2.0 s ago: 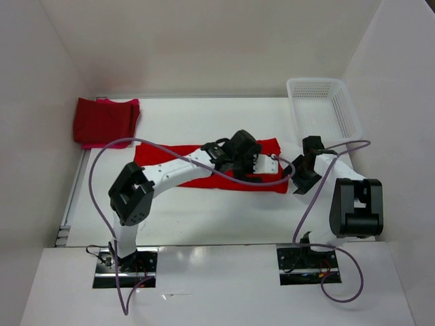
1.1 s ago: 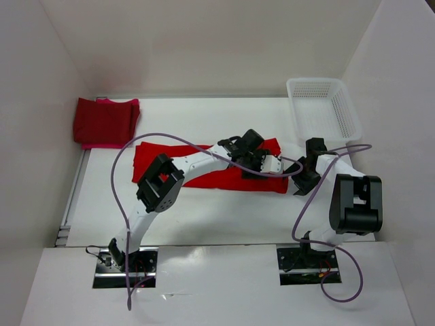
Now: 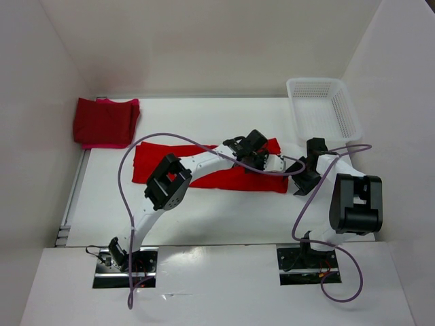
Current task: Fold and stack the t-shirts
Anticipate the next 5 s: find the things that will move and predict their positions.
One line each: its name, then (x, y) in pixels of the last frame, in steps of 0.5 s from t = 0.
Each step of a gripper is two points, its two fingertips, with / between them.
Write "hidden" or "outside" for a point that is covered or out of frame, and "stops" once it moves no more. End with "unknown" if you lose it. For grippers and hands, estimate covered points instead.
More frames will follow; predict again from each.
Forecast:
robot's left gripper: (259, 168)/(258, 171) (262, 164)/(262, 164) (254, 159)/(254, 159) (247, 163)/(247, 163) (247, 160)/(247, 160) (246, 159)/(246, 159) (245, 156)/(245, 156) (243, 154)/(243, 154) (242, 158)/(242, 158) (239, 171)/(239, 171) (236, 168)/(236, 179)
robot's right gripper: (284, 181)/(294, 193) (284, 181)/(294, 193) (286, 179)/(296, 191) (280, 160)/(289, 170) (268, 160)/(279, 169) (267, 160)/(277, 166) (271, 162)/(273, 163) (275, 162)/(275, 162) (278, 155)/(278, 155) (272, 181)/(272, 181) (269, 178)/(282, 185)

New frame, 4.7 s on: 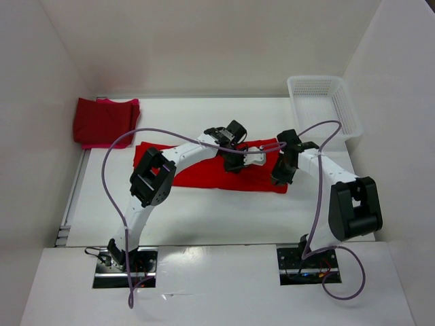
robot's left gripper: (238, 172)/(238, 174) (229, 147)/(231, 160) (239, 148)/(243, 160) (235, 150)/(239, 160) (236, 159)/(236, 160) (237, 159)/(237, 159) (238, 151)/(238, 151) (232, 139)/(238, 151) (185, 117)/(197, 130) (131, 157)/(146, 161) (137, 171)/(150, 173)
robot's right gripper: (272, 184)/(274, 185) (268, 161)/(280, 167) (264, 163)/(276, 169) (264, 164)/(276, 169) (270, 165)/(271, 166) (273, 158)/(273, 158) (275, 151)/(275, 151) (266, 146)/(279, 152) (275, 147)/(290, 157) (274, 164)/(289, 174) (274, 166)/(289, 176)

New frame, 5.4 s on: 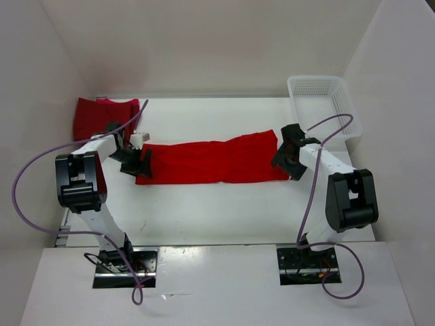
bright red t-shirt: (213, 160) (214, 161) (214, 161) (214, 161) (213, 162) (210, 166) (209, 170) stops
robot's left gripper: (139, 175)/(151, 177) (145, 178)/(145, 178) (140, 176)/(145, 177) (144, 177)/(144, 177) (140, 177)/(140, 177) (137, 196)/(137, 196) (131, 198)/(136, 201) (129, 184)/(135, 186) (133, 192)/(139, 194) stops

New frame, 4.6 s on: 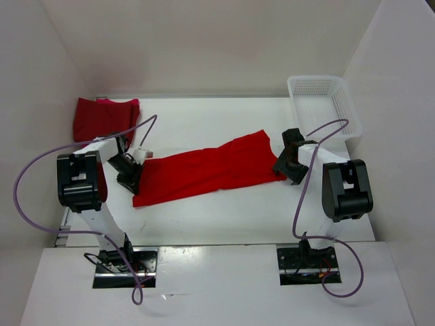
bright red t-shirt: (209, 170) (209, 170) (209, 170) (209, 170) (209, 170) (208, 169) (207, 168) (201, 169) (206, 166) (214, 162) (214, 162)
robot's left gripper: (137, 194)/(137, 194) (135, 190)/(141, 192) (138, 188)/(139, 189) (136, 191)/(136, 191) (131, 197)/(131, 197) (120, 164)/(134, 170) (131, 162)/(142, 166) (137, 178)/(137, 179) (151, 198)/(153, 201) (176, 209)/(177, 215) (171, 188)/(175, 201)
robot's right gripper: (278, 175)/(292, 183) (278, 175)/(292, 183) (278, 175)/(292, 183) (278, 175)/(292, 183) (278, 175)/(292, 183) (280, 173)/(287, 176) (280, 172)/(284, 174) (274, 158)/(274, 158) (262, 119)/(262, 119) (249, 105)/(264, 109) (256, 84)/(277, 90)

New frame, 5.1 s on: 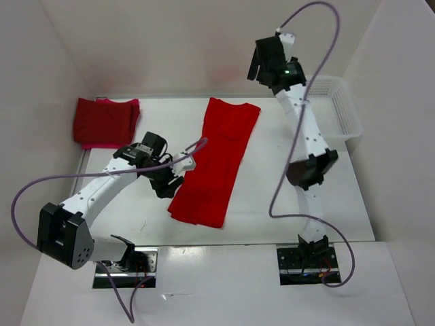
bright red t-shirt: (214, 162) (214, 162) (214, 162) (215, 162) (223, 173) (225, 175) stops
robot's left gripper: (169, 185)/(173, 197) (164, 176)/(173, 186) (162, 174)/(172, 184) (162, 174)/(171, 184) (165, 173)/(174, 184) (192, 128)/(203, 135) (192, 114)/(204, 118) (199, 124)/(210, 127) (208, 127)/(208, 128) (208, 121)/(211, 122) (194, 120)/(208, 123)
robot's right gripper: (258, 75)/(280, 82) (245, 177)/(257, 178) (211, 221)/(226, 221) (219, 217)/(221, 217) (242, 231)/(243, 232) (229, 225)/(245, 226) (196, 231)/(210, 225) (186, 233)/(201, 226) (198, 231)/(198, 231) (198, 242)/(209, 235) (184, 216)/(205, 209)

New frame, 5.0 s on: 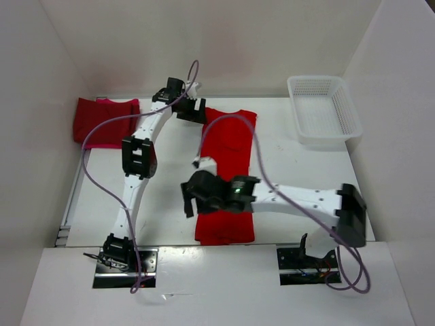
robot's left gripper: (193, 120)/(207, 123) (177, 134)/(192, 145) (194, 195)/(199, 211) (205, 203)/(209, 217) (191, 193)/(182, 211) (189, 225)/(176, 232) (206, 231)/(192, 238) (207, 235)/(196, 240) (205, 232)/(194, 236) (204, 238)/(199, 240) (205, 238)/(204, 239)
robot's right gripper: (186, 210)/(207, 205) (236, 218)/(256, 223) (244, 227)/(258, 233) (243, 227)/(256, 233) (248, 217)/(260, 224) (252, 226)/(265, 233) (250, 225)/(263, 231) (248, 226)/(260, 231) (248, 226)/(260, 231) (246, 229)/(259, 233) (251, 237)/(253, 238)

